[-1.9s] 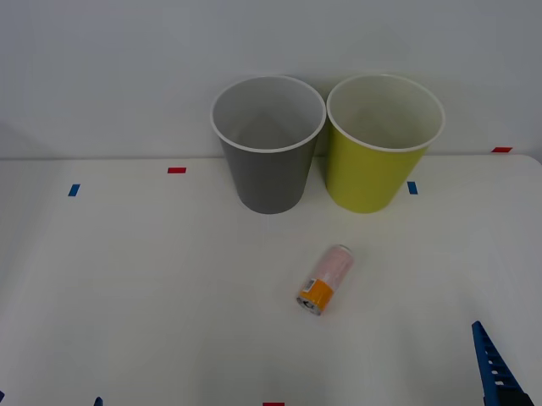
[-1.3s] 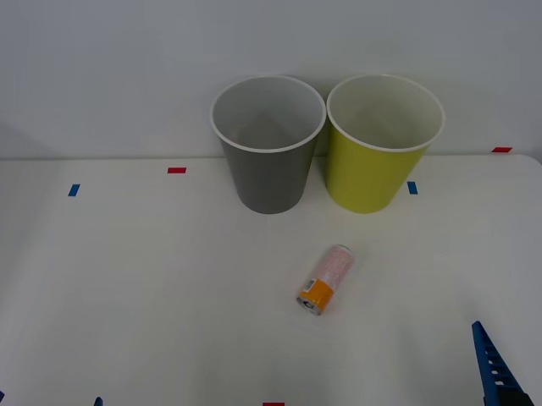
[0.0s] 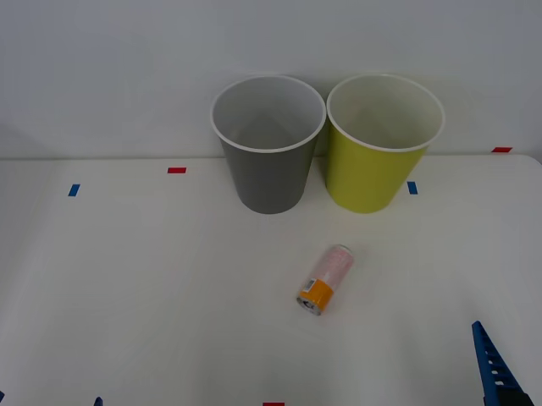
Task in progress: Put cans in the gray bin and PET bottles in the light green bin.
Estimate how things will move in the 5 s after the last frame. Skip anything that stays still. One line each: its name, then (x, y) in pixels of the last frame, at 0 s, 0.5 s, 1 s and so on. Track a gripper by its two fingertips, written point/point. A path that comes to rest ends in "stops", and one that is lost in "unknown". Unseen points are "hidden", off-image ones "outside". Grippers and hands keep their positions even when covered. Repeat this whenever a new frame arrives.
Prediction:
robot's right gripper: (482, 327)/outside (482, 327)/outside (481, 327)/outside (477, 324)/outside (443, 294)/(503, 295) (414, 263)/(462, 278) (388, 251)/(429, 278) (365, 242)/(406, 272) (344, 246)/(383, 278) (341, 255)/(384, 286) (325, 251)/(366, 284)

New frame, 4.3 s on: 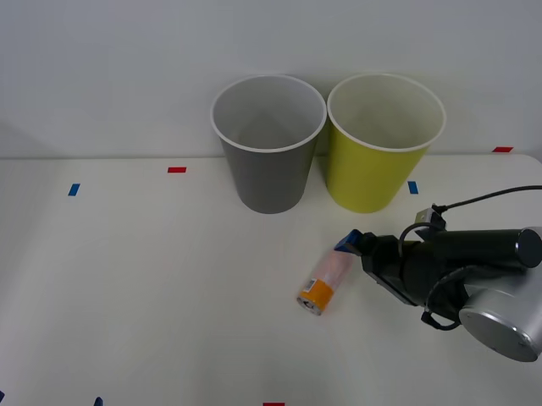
pink and orange can: (325, 280) (325, 280) (325, 280) (325, 280) (325, 280) (328, 282) (333, 288) (337, 280) (330, 245) (317, 199) (304, 153)
robot's right gripper: (337, 247)/(377, 278) (329, 255)/(371, 287) (321, 248)/(361, 281) (316, 246)/(356, 278) (316, 247)/(355, 279) (330, 258)/(343, 267) (333, 266)/(335, 268) (332, 253)/(335, 254) (337, 235)/(340, 234) (322, 194)/(325, 193) (292, 120)/(296, 119)

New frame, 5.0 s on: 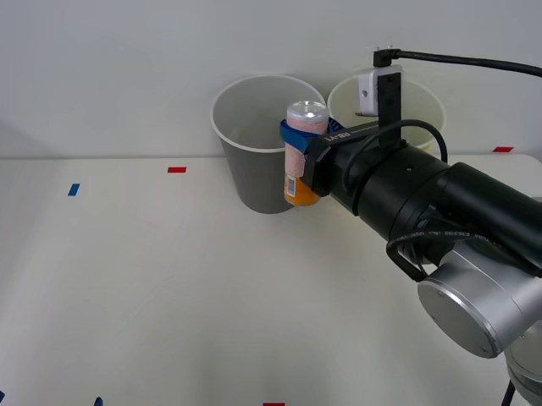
pink and orange can: (304, 153) (289, 120) (257, 67) (238, 31) (247, 23) (265, 29) (267, 32) hidden hidden hidden hidden
robot's right gripper: (292, 120)/(296, 119) (282, 91)/(287, 91) (233, 5)/(238, 6) outside outside outside outside outside outside outside (320, 30)/(402, 9)

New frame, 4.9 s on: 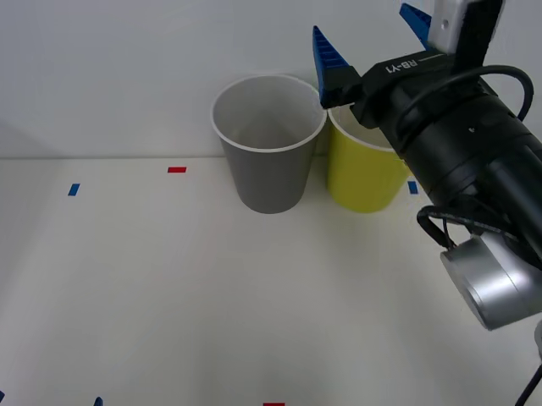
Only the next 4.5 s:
robot's right gripper: (312, 22)/(394, 0) (380, 92)/(461, 71) (439, 172)/(520, 156) (462, 236)/(540, 225) (485, 284)/outside (485, 312)/outside (490, 333)/outside stops

